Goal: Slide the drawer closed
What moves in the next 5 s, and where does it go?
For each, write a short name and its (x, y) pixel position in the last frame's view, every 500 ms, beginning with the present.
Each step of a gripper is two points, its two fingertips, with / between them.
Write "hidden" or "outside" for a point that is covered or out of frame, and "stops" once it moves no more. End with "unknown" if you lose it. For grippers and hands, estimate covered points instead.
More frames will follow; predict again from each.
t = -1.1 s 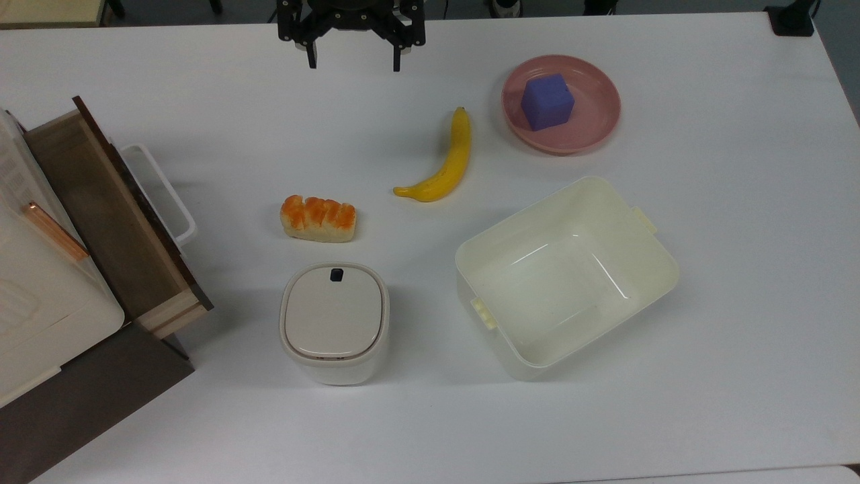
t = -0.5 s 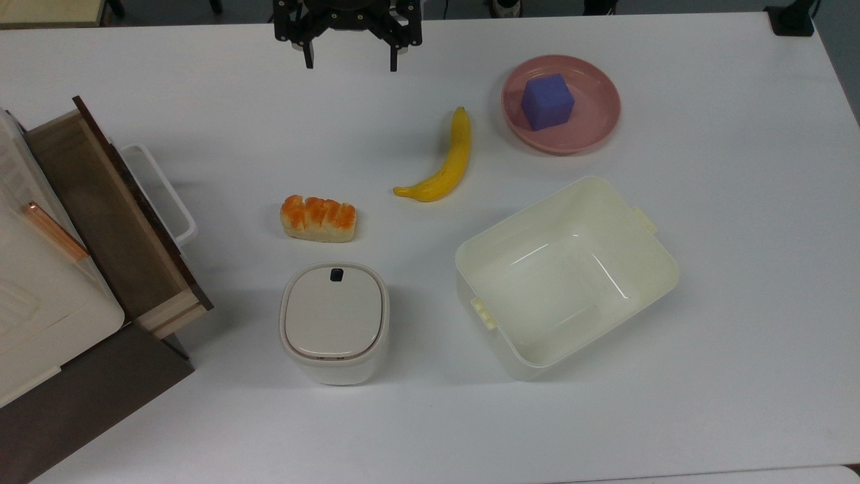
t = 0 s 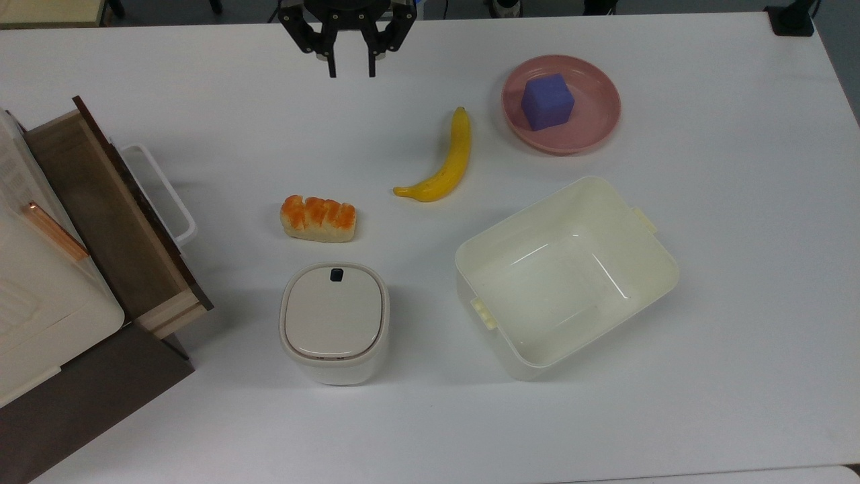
brown wooden drawer with white handle: (113, 225) (113, 225) (113, 225) (113, 225) (113, 225) (113, 225) (113, 225) (105, 228) (81, 239) (60, 249) (55, 251)
gripper: (333, 71)/(374, 70) (350, 72)/(351, 72) (308, 89)/(309, 89) (247, 127)/(248, 127) (214, 157)/(214, 158) (202, 178)/(203, 178) (196, 190)/(196, 190) (184, 205)/(184, 205) (148, 207)/(148, 208) (122, 212)/(122, 212) (118, 213)/(118, 214)

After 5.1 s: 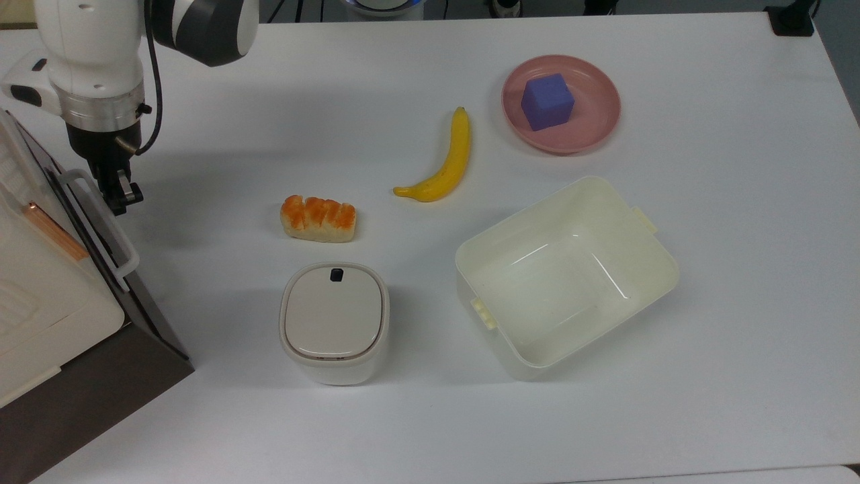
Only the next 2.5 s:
gripper: (118, 213)/(118, 214) (180, 240)/(181, 242) (284, 217)/(291, 221) (294, 127)/(335, 135) (314, 76)/(388, 86) (301, 58)/(377, 70)

